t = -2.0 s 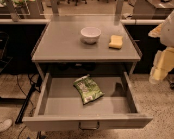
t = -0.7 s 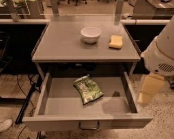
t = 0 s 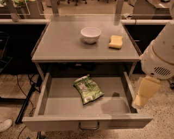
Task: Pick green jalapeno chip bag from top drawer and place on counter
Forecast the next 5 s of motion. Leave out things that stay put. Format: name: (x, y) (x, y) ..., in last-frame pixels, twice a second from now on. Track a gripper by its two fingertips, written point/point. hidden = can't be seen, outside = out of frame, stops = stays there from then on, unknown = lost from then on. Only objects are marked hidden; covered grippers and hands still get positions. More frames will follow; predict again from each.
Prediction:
robot gripper: (136, 106)/(141, 58) (119, 107)/(127, 64) (108, 108)/(118, 69) (102, 109)/(112, 73) (96, 108)/(106, 74) (89, 108)/(100, 76) (85, 106)/(97, 77) (86, 102)/(98, 76) (86, 101)/(98, 76) (81, 102)/(94, 79) (78, 103)/(92, 81)

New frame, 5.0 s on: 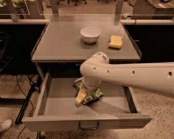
green jalapeno chip bag: (88, 89) (88, 90) (89, 90) (87, 90) (84, 90) (85, 90) (86, 91) (88, 87) (89, 85) (88, 79) (89, 77)
robot gripper: (78, 103)/(92, 81) (77, 106)/(91, 83) (78, 106)/(91, 84) (80, 104)/(90, 86) (83, 99)/(87, 91) (85, 98)/(88, 92) (88, 98)/(90, 93) (91, 96)/(93, 91) (92, 94)/(94, 89) (94, 88)/(96, 84) (95, 86)/(97, 82)

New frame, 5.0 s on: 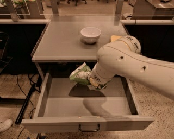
green jalapeno chip bag: (89, 77) (86, 72) (82, 68) (79, 59) (76, 52) (71, 46) (66, 41) (65, 39) (64, 36) (64, 37) (64, 40)
robot gripper: (95, 86)/(97, 82) (94, 81)/(95, 77) (91, 78)/(93, 73) (87, 68)/(89, 64) (83, 59)/(85, 55) (78, 53)/(80, 49) (73, 48)/(75, 43) (72, 46)/(74, 42) (70, 42)/(72, 38) (69, 43)/(71, 39) (68, 46)/(70, 42)

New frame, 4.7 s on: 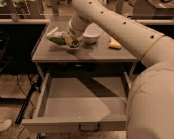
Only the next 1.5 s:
green jalapeno chip bag: (64, 38) (63, 41) stops

